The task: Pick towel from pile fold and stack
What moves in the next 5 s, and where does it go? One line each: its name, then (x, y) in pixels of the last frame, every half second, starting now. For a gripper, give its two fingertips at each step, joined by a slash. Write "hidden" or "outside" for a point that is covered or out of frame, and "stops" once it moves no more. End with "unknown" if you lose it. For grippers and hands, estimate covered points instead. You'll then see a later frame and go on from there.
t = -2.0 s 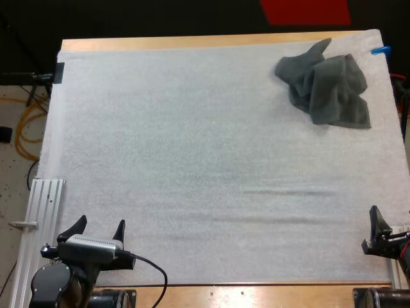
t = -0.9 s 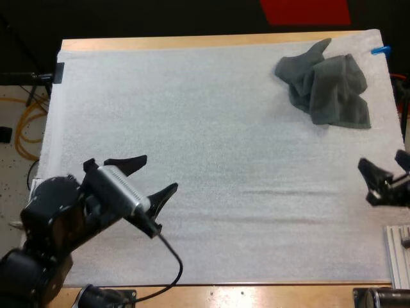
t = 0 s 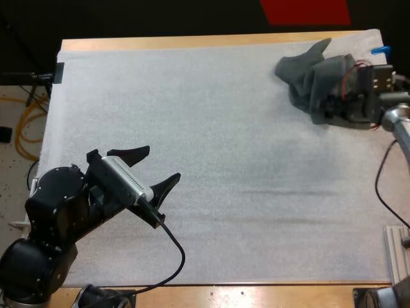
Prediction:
dark gray towel: (329, 95) (328, 94) (335, 88) (332, 103) (286, 142) (231, 161) (222, 166) (222, 166) (224, 165) (230, 166) (243, 169)
robot's left gripper: (150, 153)/(177, 175) (150, 153)/(177, 175) (150, 153)/(177, 175) (150, 158)/(177, 179) (151, 165)/(178, 186) (151, 165)/(178, 186) (151, 168)/(177, 189) (154, 167)/(180, 187) (154, 168)/(179, 188) (182, 183)/(201, 205) (232, 181)/(249, 206)
robot's right gripper: (330, 109)/(359, 104) (327, 118)/(346, 116) (355, 77)/(356, 76) (362, 75)/(364, 75) (293, 136)/(294, 135) (199, 184)/(213, 169) (246, 158)/(271, 141) (287, 147)/(310, 136) (276, 156)/(287, 150) (299, 174)/(299, 174) (328, 181)/(329, 181)

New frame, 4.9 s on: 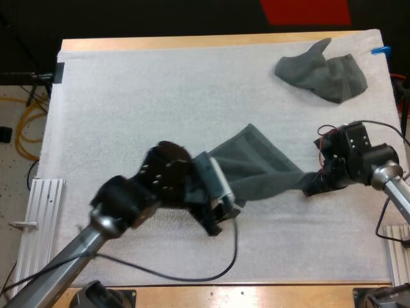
dark gray towel: (243, 168) (245, 171) (248, 170) (265, 175) (280, 203) (267, 203) (246, 178) (243, 175) stops
robot's left gripper: (226, 185)/(243, 210) (244, 187)/(262, 211) (227, 181)/(238, 193) (246, 185)/(246, 186) (246, 210)/(246, 210) (233, 177)/(233, 177) (207, 146)/(211, 148) (193, 120)/(210, 129) (160, 140)/(186, 157) (149, 171)/(175, 187) (150, 173)/(176, 189)
robot's right gripper: (326, 178)/(326, 178) (329, 185)/(330, 185) (330, 184)/(330, 183) (340, 148)/(340, 147) (355, 182)/(356, 182) (322, 151)/(322, 151) (301, 126)/(310, 123) (302, 103)/(321, 94) (310, 133)/(310, 133) (280, 156)/(280, 156) (273, 154)/(273, 154)

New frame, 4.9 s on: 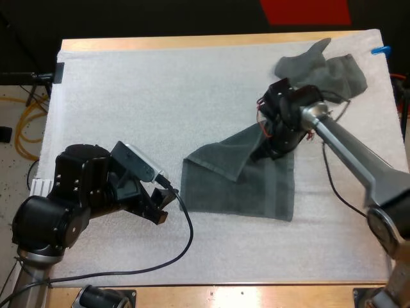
dark gray towel: (243, 175) (243, 175) (242, 173) (238, 164) stops
robot's left gripper: (150, 173)/(176, 189) (150, 173)/(176, 189) (150, 173)/(176, 189) (150, 173)/(176, 189) (150, 173)/(176, 189) (145, 177)/(171, 194) (142, 183)/(169, 200) (143, 186)/(169, 203) stops
robot's right gripper: (275, 152)/(276, 152) (259, 161)/(259, 161) (244, 154)/(244, 154) (211, 95)/(211, 95) (208, 66)/(209, 65) (238, 89)/(267, 64) (308, 147)/(343, 129) (311, 210)/(344, 205) (293, 208)/(316, 214) (280, 205)/(295, 214) (283, 206)/(290, 210)

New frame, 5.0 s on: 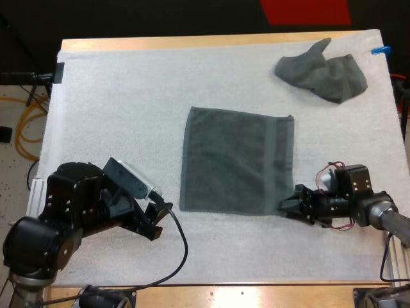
dark gray towel: (238, 164) (238, 164) (238, 164) (238, 163) (239, 163) (245, 171) (250, 174) (250, 165) stops
robot's left gripper: (144, 187)/(170, 203) (168, 184)/(192, 188) (179, 195)/(203, 193) (188, 199)/(210, 195) (197, 196)/(201, 196) (203, 212)/(204, 212) (209, 192)/(209, 192) (212, 172)/(212, 172) (207, 164)/(217, 162) (203, 131)/(217, 133) (170, 150)/(195, 158)
robot's right gripper: (283, 206)/(290, 210) (286, 208)/(287, 208) (286, 208)/(287, 208) (286, 208)/(287, 208) (287, 208)/(288, 208) (297, 205)/(298, 205) (306, 198)/(307, 198) (298, 167)/(299, 168) (288, 150)/(301, 155) (290, 116)/(309, 114) (313, 137)/(345, 129)

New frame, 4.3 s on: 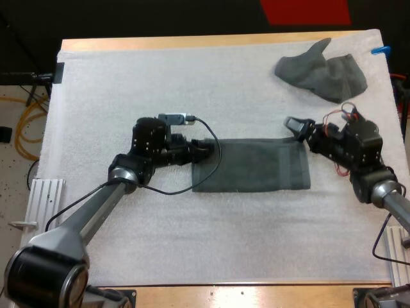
dark gray towel: (250, 165) (250, 165) (250, 165) (250, 165) (250, 165) (253, 166) (296, 155) (272, 162) stops
robot's left gripper: (209, 143)/(220, 142) (179, 134)/(203, 141) (172, 167)/(195, 177) (177, 172)/(198, 180) stops
robot's right gripper: (289, 123)/(305, 124) (304, 116)/(333, 109) (317, 150)/(350, 144) (305, 153)/(328, 154) (284, 158)/(304, 158) (295, 165)/(300, 164) (343, 138)/(344, 137) (274, 154)/(275, 153) (252, 155)/(267, 152) (228, 167)/(250, 159) (225, 162)/(246, 152)

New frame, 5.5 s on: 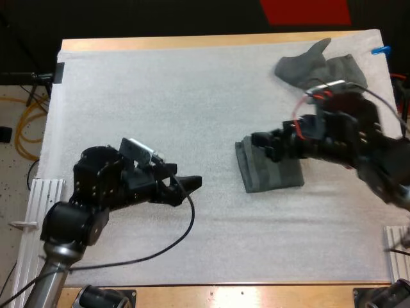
dark gray towel: (270, 161) (270, 161) (270, 161) (270, 161) (270, 161) (262, 160) (208, 157) (132, 161) (110, 165) (101, 169) (101, 169)
robot's left gripper: (180, 170)/(201, 177) (214, 152)/(239, 151) (236, 157)/(260, 149) (246, 162)/(269, 153) (254, 169)/(278, 160) (266, 168)/(269, 168) (196, 154)/(198, 154) (113, 156)/(115, 156) (85, 160)/(94, 159) (61, 140)/(76, 139) (83, 119)/(99, 119)
robot's right gripper: (255, 140)/(282, 119) (292, 164)/(324, 141) (309, 199)/(341, 178) (312, 197)/(345, 177) (313, 197)/(346, 176) (313, 196)/(346, 176) (294, 185)/(324, 164) (278, 184)/(305, 165) (276, 185)/(302, 167) (276, 185)/(302, 167) (274, 179)/(299, 159)

